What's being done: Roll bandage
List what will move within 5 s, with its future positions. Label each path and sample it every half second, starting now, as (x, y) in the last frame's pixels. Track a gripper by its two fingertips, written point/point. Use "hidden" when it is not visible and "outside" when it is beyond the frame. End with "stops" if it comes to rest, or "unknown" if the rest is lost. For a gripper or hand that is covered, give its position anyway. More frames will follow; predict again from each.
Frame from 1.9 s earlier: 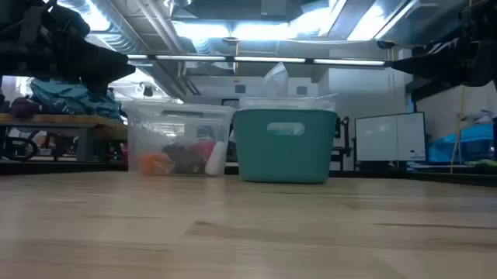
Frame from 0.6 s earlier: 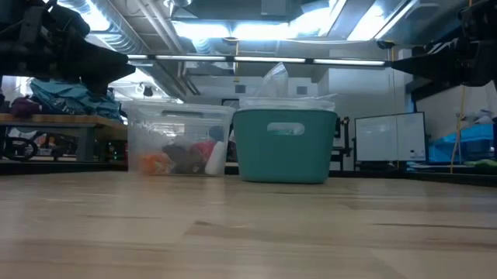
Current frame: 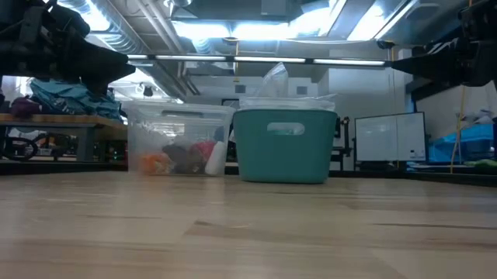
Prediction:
robot's right gripper: (394, 70)/(393, 70) (394, 65)/(393, 65) (397, 50)/(396, 52) (397, 45)/(396, 47) (403, 21)/(402, 22) (416, 62)/(416, 63) outside outside outside outside outside

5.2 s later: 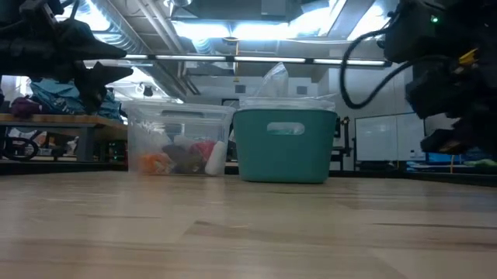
robot's left gripper: (134, 75)/(128, 61) (134, 75)/(128, 61) (133, 75)/(128, 60) (126, 45)/(122, 36) (211, 16)/(211, 15) outside outside outside outside outside outside
robot's right gripper: outside outside outside outside outside outside outside (495, 221)/(494, 221) outside outside (489, 214)/(488, 214)

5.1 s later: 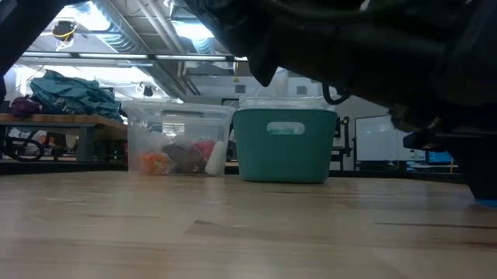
blue bandage: (489, 203) (488, 203) (488, 203) (487, 202) (483, 198) (483, 198) (483, 198) (483, 198) (483, 197) (485, 195) (487, 191)
robot's left gripper: outside outside outside outside outside outside outside outside outside outside (463, 150)/(464, 150)
robot's right gripper: (489, 214)/(488, 214) (488, 214)/(487, 214) (493, 214)/(480, 213) outside/(482, 213) (472, 192)/(460, 191) (453, 164)/(443, 162) (452, 146)/(442, 144) (454, 146)/(443, 144) (453, 146)/(442, 144) (458, 147)/(447, 145) (462, 139)/(450, 138)

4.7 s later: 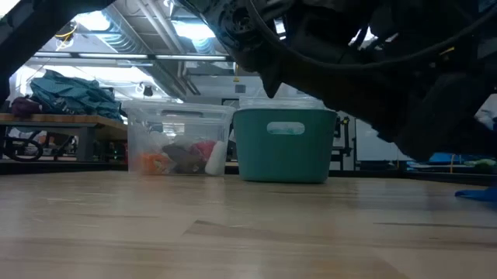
blue bandage: (486, 194) (488, 190) (490, 185) (491, 180) (488, 175) (484, 175) stops
robot's left gripper: outside (474, 135)/(474, 135) outside outside (456, 152)/(456, 152) (457, 134)/(457, 134) outside outside (327, 13)/(327, 13) outside outside
robot's right gripper: (460, 147)/(449, 145) (458, 128)/(447, 128) (448, 115)/(438, 114) (439, 113)/(429, 113) (432, 112)/(422, 111) (434, 112)/(425, 112) (430, 112)/(421, 112) (428, 108)/(419, 107) (407, 100)/(400, 100) (384, 105)/(380, 104) (360, 104)/(359, 104)

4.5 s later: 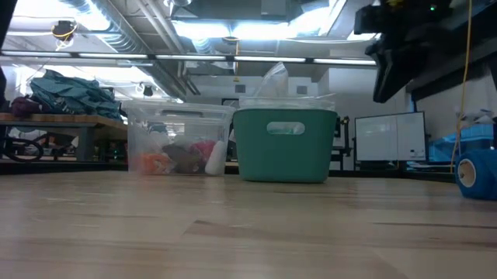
robot's right gripper: (384, 105)/(380, 104) (360, 104)/(359, 104) (296, 51)/(294, 55) (307, 8)/(302, 16) outside/(292, 4) (307, 16)/(302, 24) (291, 38)/(292, 42) (275, 32)/(277, 36) (289, 3)/(285, 11) outside outside

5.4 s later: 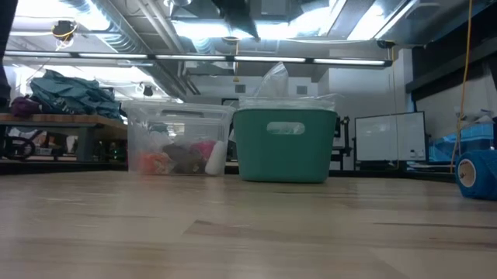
robot's left gripper: (260, 41)/(260, 41) (246, 99)/(250, 102) (243, 109)/(246, 112) (250, 110)/(252, 112) (248, 100)/(250, 102) (240, 103)/(243, 101) (244, 117)/(246, 113) (248, 117)/(251, 111) (257, 114)/(257, 110) (257, 110)/(257, 110) (259, 94)/(260, 93)

